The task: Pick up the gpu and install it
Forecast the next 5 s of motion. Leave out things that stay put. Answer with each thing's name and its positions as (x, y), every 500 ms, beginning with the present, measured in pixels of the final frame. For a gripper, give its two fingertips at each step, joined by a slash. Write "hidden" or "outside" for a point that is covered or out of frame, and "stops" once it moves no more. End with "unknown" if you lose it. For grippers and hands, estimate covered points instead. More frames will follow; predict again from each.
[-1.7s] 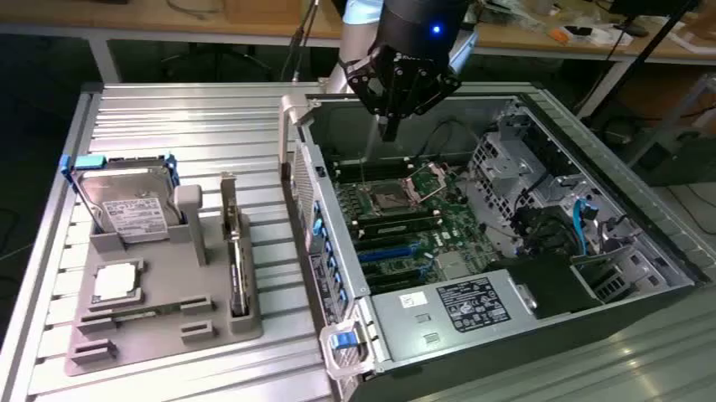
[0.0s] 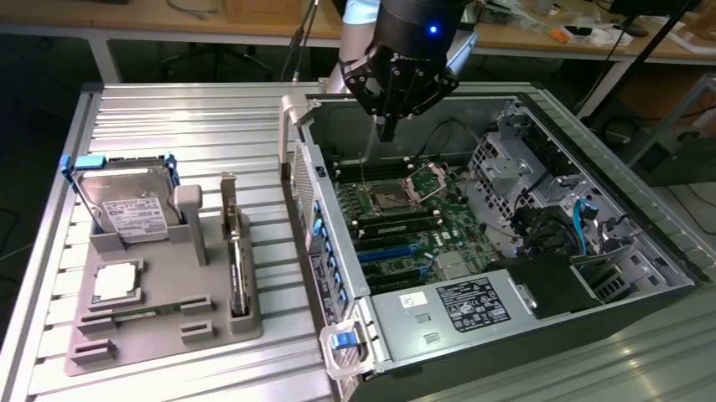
black robot gripper: (383, 138)/(389, 138) (382, 139)/(388, 139) (381, 139)/(387, 139) (379, 140)/(386, 140) (378, 140)/(384, 140) (375, 140)/(382, 140) (372, 140)/(378, 140) (367, 140)/(374, 140) (364, 141)/(371, 141) (361, 141)/(368, 141) (358, 141)/(365, 141)

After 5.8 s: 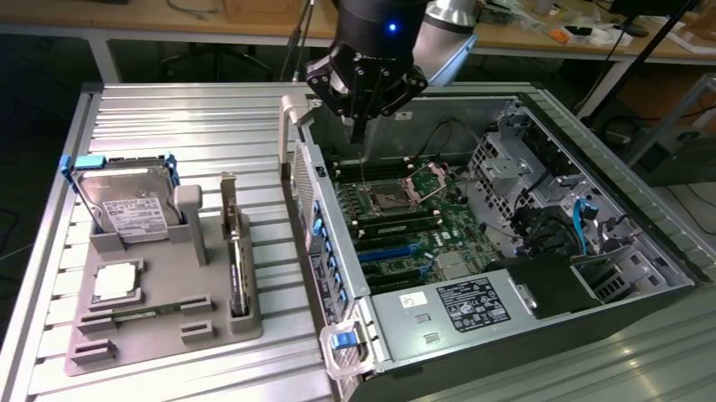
black robot gripper: (354, 142)/(360, 142) (350, 142)/(357, 142) (346, 142)/(353, 142) (343, 142)/(350, 142) (339, 142)/(346, 142) (335, 143)/(342, 143) (331, 143)/(338, 143) (327, 143)/(334, 143) (323, 143)/(330, 143) (319, 143)/(325, 143) (314, 143)/(321, 143)

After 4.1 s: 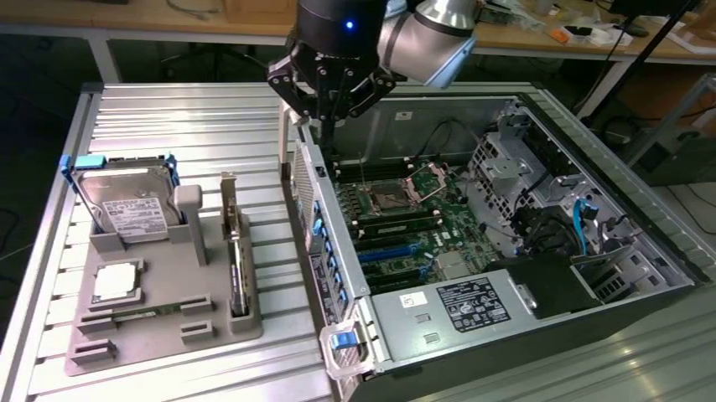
black robot gripper: (322, 143)/(329, 143) (318, 143)/(325, 143) (313, 144)/(320, 144) (309, 144)/(316, 144) (304, 144)/(311, 144) (299, 144)/(306, 144) (294, 145)/(302, 145) (289, 145)/(297, 145) (284, 145)/(292, 145) (279, 146)/(286, 146) (273, 146)/(281, 146)

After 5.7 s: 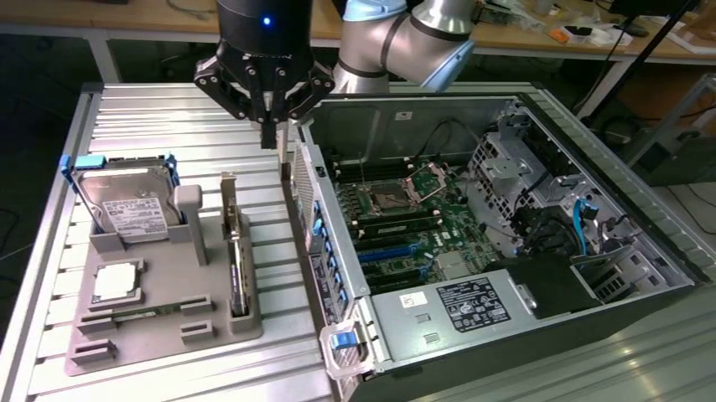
black robot gripper: (265, 146)/(273, 146) (259, 147)/(267, 147) (253, 147)/(261, 147) (247, 148)/(255, 148) (241, 148)/(249, 148) (235, 148)/(243, 148) (229, 148)/(237, 148) (223, 149)/(231, 149) (217, 150)/(225, 150) (210, 150)/(219, 150) (205, 150)/(214, 150)

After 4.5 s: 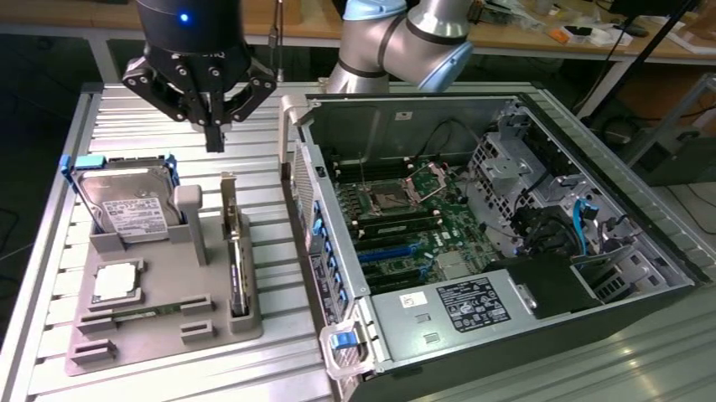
black robot gripper: (210, 150)/(219, 150) (205, 150)/(214, 150) (199, 151)/(208, 151) (194, 151)/(203, 151) (188, 151)/(197, 151) (182, 151)/(191, 151) (176, 152)/(185, 152) (170, 152)/(179, 152) (165, 152)/(174, 152) (159, 153)/(168, 153) (152, 153)/(161, 153)

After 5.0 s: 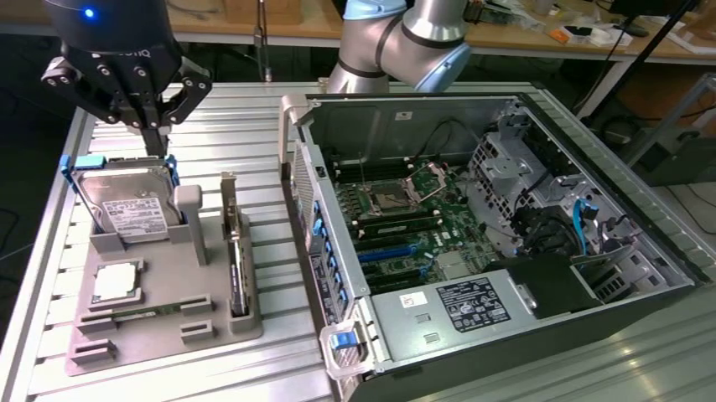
black robot gripper: (152, 153)/(161, 153) (146, 154)/(155, 154) (141, 154)/(150, 154) (138, 154)/(148, 154) (154, 155)/(164, 155) (171, 157)/(180, 157) (187, 158)/(196, 158) (204, 159)/(213, 159) stops

